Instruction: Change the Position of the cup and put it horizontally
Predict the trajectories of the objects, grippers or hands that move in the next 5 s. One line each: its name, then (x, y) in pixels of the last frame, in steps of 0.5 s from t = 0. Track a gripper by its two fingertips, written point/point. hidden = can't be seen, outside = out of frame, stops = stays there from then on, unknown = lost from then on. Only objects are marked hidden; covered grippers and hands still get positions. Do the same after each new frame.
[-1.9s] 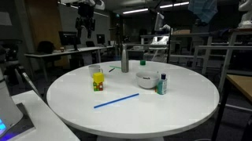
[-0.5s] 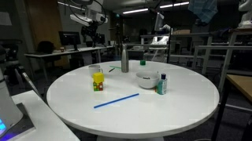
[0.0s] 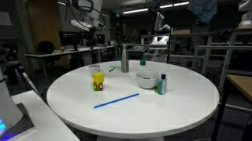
white mug: (95, 71) (95, 71) (95, 71) (95, 71) (95, 71) (95, 71) (95, 71) (96, 71) (94, 70) (90, 68) (87, 67)
gripper: (91, 51)/(82, 46) (91, 54)/(82, 51) (96, 54)/(87, 53) (98, 58)/(90, 57) (95, 64)/(89, 62) (94, 66)/(89, 64) (94, 67)/(91, 66) (93, 66)/(93, 66) (92, 66)/(91, 66) (88, 65)/(88, 65) (86, 63)/(86, 63)

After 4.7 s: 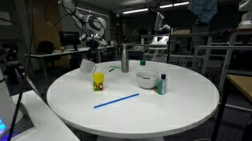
white mug: (88, 67) (86, 68) (85, 69) (84, 70) (84, 70) (85, 71) (86, 73) stops
gripper: (87, 63)/(87, 63) (85, 64)/(85, 64) (85, 67)/(85, 67) (84, 68)/(83, 68) (84, 69)/(83, 69) (85, 70)/(85, 70) (86, 71)/(86, 71) stops

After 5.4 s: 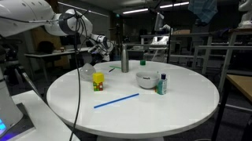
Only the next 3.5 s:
gripper: (87, 70)/(87, 70) (87, 71)/(87, 71) (88, 72)/(87, 72) (88, 73)/(87, 73) (88, 70)/(86, 71) (90, 66)/(86, 68) (91, 61)/(87, 63) (91, 54)/(87, 56)

